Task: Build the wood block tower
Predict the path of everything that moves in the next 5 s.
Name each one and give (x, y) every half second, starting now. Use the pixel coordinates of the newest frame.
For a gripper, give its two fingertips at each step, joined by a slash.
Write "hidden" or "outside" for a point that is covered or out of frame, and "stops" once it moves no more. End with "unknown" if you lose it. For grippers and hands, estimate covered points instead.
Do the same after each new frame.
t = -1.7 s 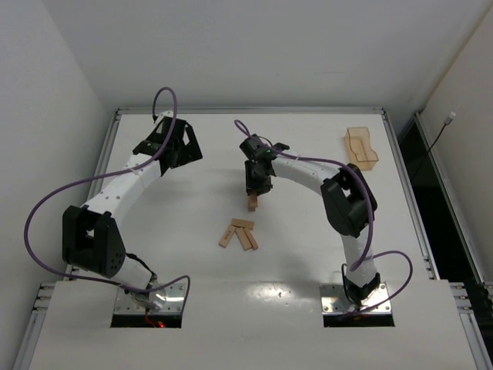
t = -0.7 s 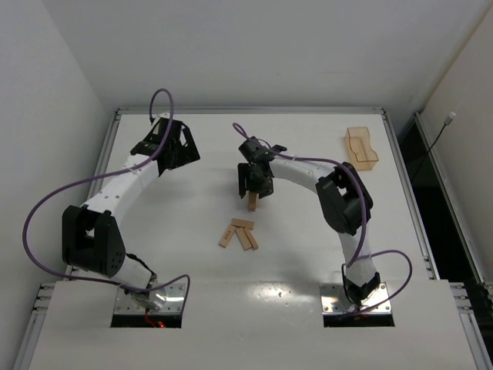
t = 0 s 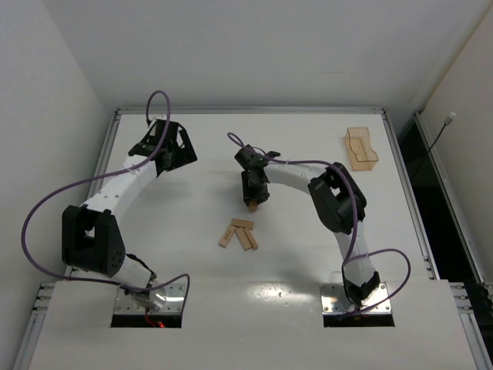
plain wood block: (253, 197) (252, 197) (250, 195) (249, 191) (253, 181) stops
plain wood block: (252, 200) (251, 200) (250, 198) (249, 194) (253, 184) stops
robot's left gripper: (167, 168)/(191, 158) (166, 169)/(190, 159) (165, 169)/(189, 159) (165, 169)/(189, 159) (165, 169)/(189, 159) (165, 170)/(189, 160) (165, 170)/(190, 160) (166, 171)/(190, 162) (167, 174)/(191, 164) (179, 167)/(203, 163) (181, 165)/(204, 162)
robot's right gripper: (248, 205)/(253, 205) (247, 206)/(252, 205) (247, 202)/(251, 201) (246, 197)/(251, 196) (250, 186)/(254, 186) (250, 184)/(254, 184) (240, 182)/(255, 183) (242, 185)/(259, 183) (238, 165)/(256, 160) (270, 192)/(270, 192) (262, 200)/(262, 199)

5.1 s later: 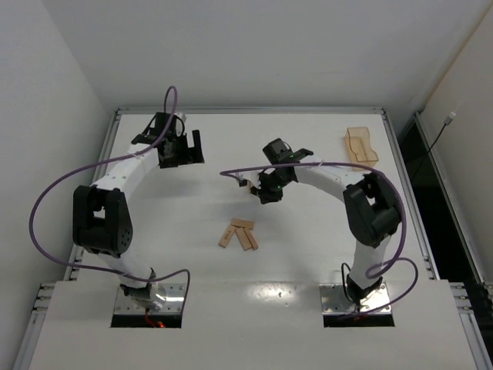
wood block with printed lettering: (227, 236) (227, 236) (227, 236) (227, 236) (227, 236) (227, 236) (227, 236) (227, 236) (227, 236) (225, 233) (228, 215)
robot's left gripper: (181, 164)/(204, 161) (180, 164)/(204, 160) (180, 164)/(204, 160) (180, 164)/(204, 161) (180, 165)/(202, 161) (200, 190)/(221, 193) (213, 228)/(230, 238) (220, 241)/(232, 248) (224, 235)/(234, 241) (226, 234)/(229, 236) (226, 218)/(230, 220)
robot's right gripper: (261, 202)/(261, 202) (255, 197)/(254, 194) (256, 199)/(256, 192) (255, 197)/(255, 190) (260, 204)/(260, 204) (275, 201)/(278, 192) (305, 179)/(313, 173) (314, 176)/(323, 171) (312, 180)/(320, 176) stops

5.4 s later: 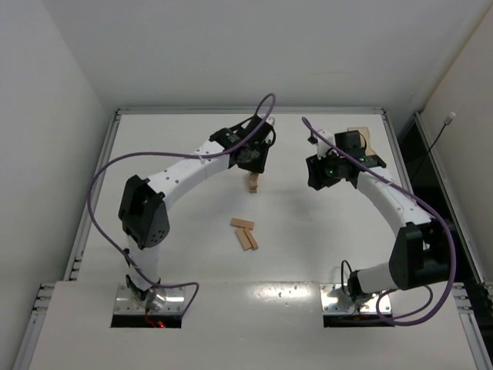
wood block with printed lettering: (255, 170) (248, 163) (252, 167) (253, 173) stops
robot's left gripper: (256, 169)/(261, 170) (249, 163)/(254, 164) (254, 168)/(258, 169) (254, 173)/(258, 173) (254, 173)/(258, 173) (254, 173)/(258, 173) (253, 175)/(258, 175) (249, 175)/(262, 175) (246, 175)/(262, 175) (248, 180)/(259, 181) (252, 181)/(257, 181)

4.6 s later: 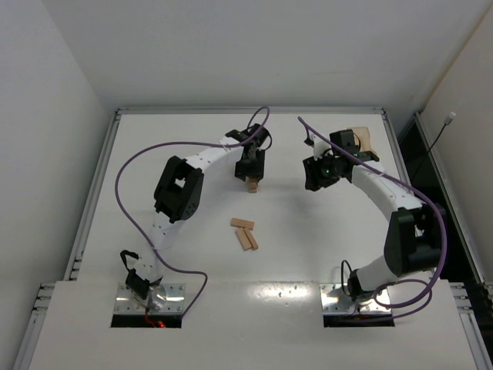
robot's left gripper: (248, 180)/(258, 181) (251, 181)/(258, 181) (248, 180)/(263, 181) (249, 192)/(262, 192) (252, 192)/(260, 193) (250, 192)/(262, 193) (246, 185)/(266, 186) (228, 139)/(254, 140) (136, 167)/(159, 154) (145, 168)/(165, 155) (148, 169)/(168, 155)
robot's right gripper: (306, 186)/(313, 183) (306, 187)/(313, 183) (306, 187)/(313, 183) (305, 187)/(313, 183) (305, 187)/(313, 183) (305, 187)/(313, 183) (305, 187)/(312, 183) (289, 189)/(297, 182) (240, 226)/(242, 217) (234, 223)/(237, 216) (237, 227)/(240, 218)

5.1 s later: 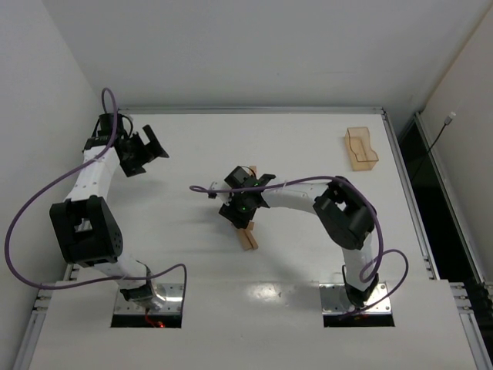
plain wood block: (243, 224) (244, 224) (245, 223) (243, 217) (236, 207) hidden (252, 165) (255, 169) (253, 170) stops
robot's right gripper: (237, 227)/(240, 218) (242, 226)/(245, 219) (248, 226)/(250, 222) (249, 225)/(251, 222) (233, 191)/(236, 188) (239, 160)/(243, 160) (251, 171)/(254, 171) (250, 173)/(253, 174) stops

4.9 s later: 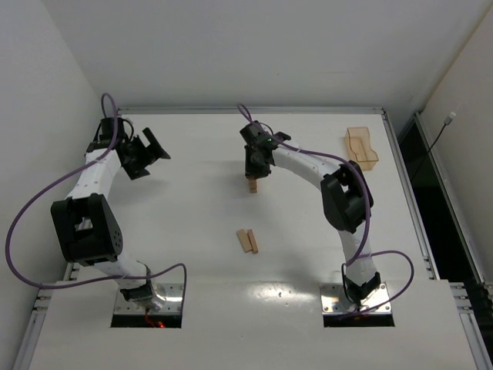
robot's right gripper: (249, 177)/(253, 177) (251, 175)/(254, 176) (248, 180)/(260, 180) (238, 183)/(258, 180) (243, 181)/(260, 178) (244, 184)/(261, 177) (252, 202)/(263, 184) (261, 211)/(266, 208) (260, 235)/(264, 232) (256, 244)/(261, 239) (247, 241)/(253, 234)

